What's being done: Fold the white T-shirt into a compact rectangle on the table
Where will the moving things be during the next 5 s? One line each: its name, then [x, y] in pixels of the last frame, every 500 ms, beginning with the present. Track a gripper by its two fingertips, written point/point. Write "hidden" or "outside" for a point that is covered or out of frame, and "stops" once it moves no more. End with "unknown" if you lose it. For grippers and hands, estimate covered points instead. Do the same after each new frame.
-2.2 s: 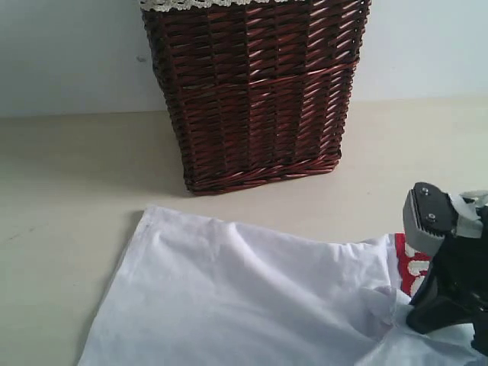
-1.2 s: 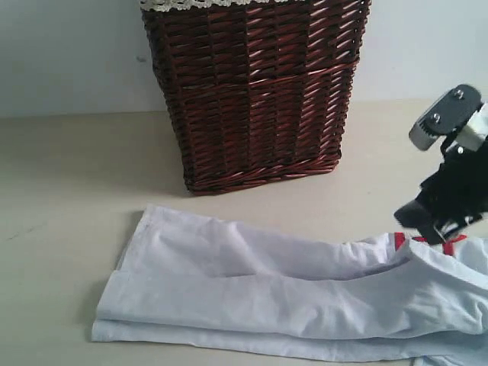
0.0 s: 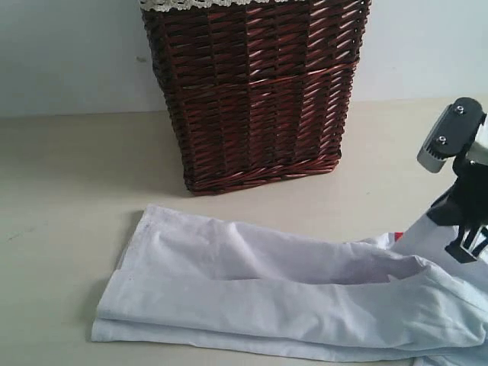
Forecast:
white T-shirt: [310, 292] [311, 291] [311, 291] [311, 291] [308, 290] [291, 285] stops
robot's right gripper: [430, 218]/[431, 215] outside [461, 175]/outside [473, 253]/[473, 252] [439, 269]/[439, 269] [386, 251]/[388, 248] [403, 271]/[407, 263] [460, 263]/[463, 260] [443, 240]/[450, 202] outside outside

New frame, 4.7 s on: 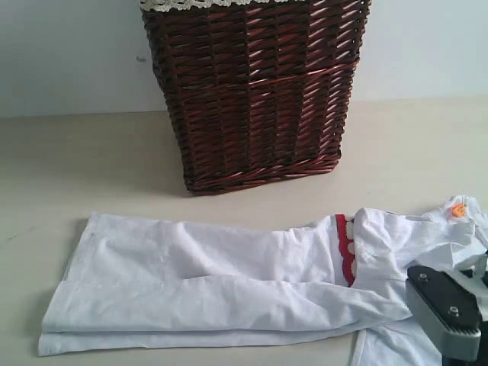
white T-shirt: [291, 287] [291, 287] [291, 287] [291, 287] [291, 287] [291, 287] [291, 287] [291, 290] [290, 302] [284, 296] [278, 289]
robot's right gripper: outside outside outside outside outside [434, 353]/[433, 351] outside outside outside [414, 226]/[415, 223] [406, 228]/[413, 207]

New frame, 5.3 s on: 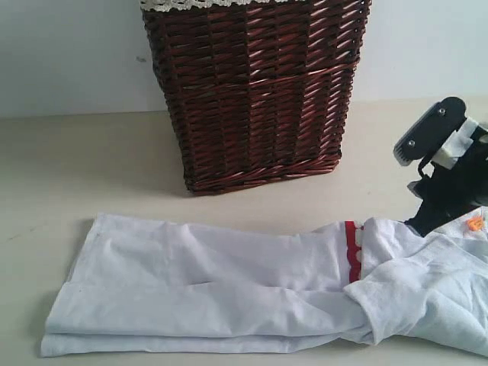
white T-shirt: [274, 285] [274, 285] [268, 276] stops
robot's right gripper: [407, 192]/[430, 167] [406, 290]/[407, 256] [386, 269]/[389, 255] [383, 261]/[388, 230] [382, 198]/[406, 148] [384, 167]/[425, 129] [481, 251]/outside [476, 208]/outside [476, 239]/outside [464, 207]/outside [459, 230]/outside

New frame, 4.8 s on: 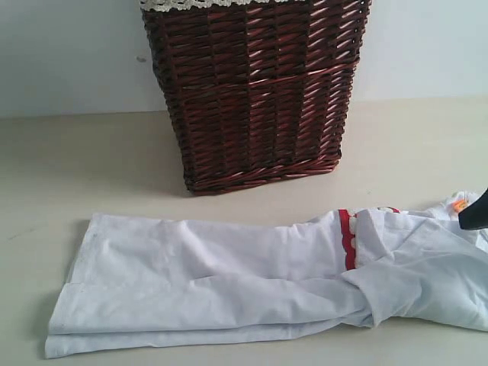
robot's right gripper: [458, 225]/outside [459, 238]/outside [454, 251]/outside [480, 223]/outside [456, 252]/outside [460, 251]/outside [475, 263]/outside [447, 259]/outside [435, 257]/[473, 262] [430, 247]/[467, 255] [434, 238]/[468, 244]

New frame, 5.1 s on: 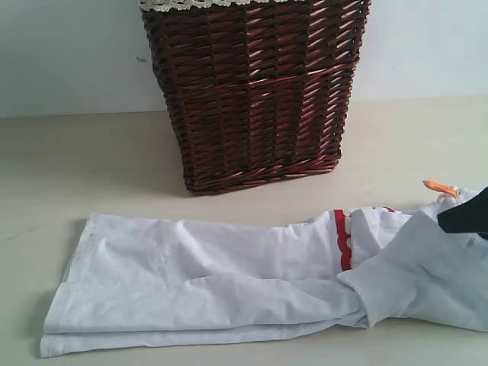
white T-shirt: [268, 276] [268, 276] [268, 276] [268, 276] [268, 276] [268, 276] [267, 281] [268, 281] [285, 278] [325, 276] [365, 274]
robot's right gripper: [436, 230]/[470, 236] [438, 228]/[462, 233] [460, 240]/outside [458, 217]/outside [463, 248]/outside [443, 253]/[485, 265] [443, 270]/[458, 275] [450, 278]/[455, 280] [478, 259]/[484, 258] outside outside

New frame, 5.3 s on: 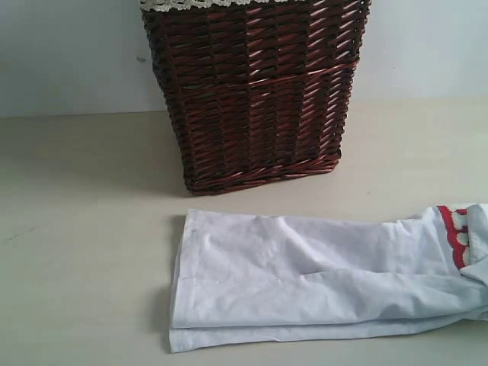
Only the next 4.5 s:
white T-shirt: [389, 273] [390, 271] [386, 264] [369, 243] [362, 241] [391, 244] [423, 242] [394, 234] [347, 232] [326, 244]
robot's right gripper: outside outside outside outside [475, 145]/[483, 144] outside outside [438, 134]/[448, 134] [318, 169]/[330, 165] [267, 185]/[295, 158]

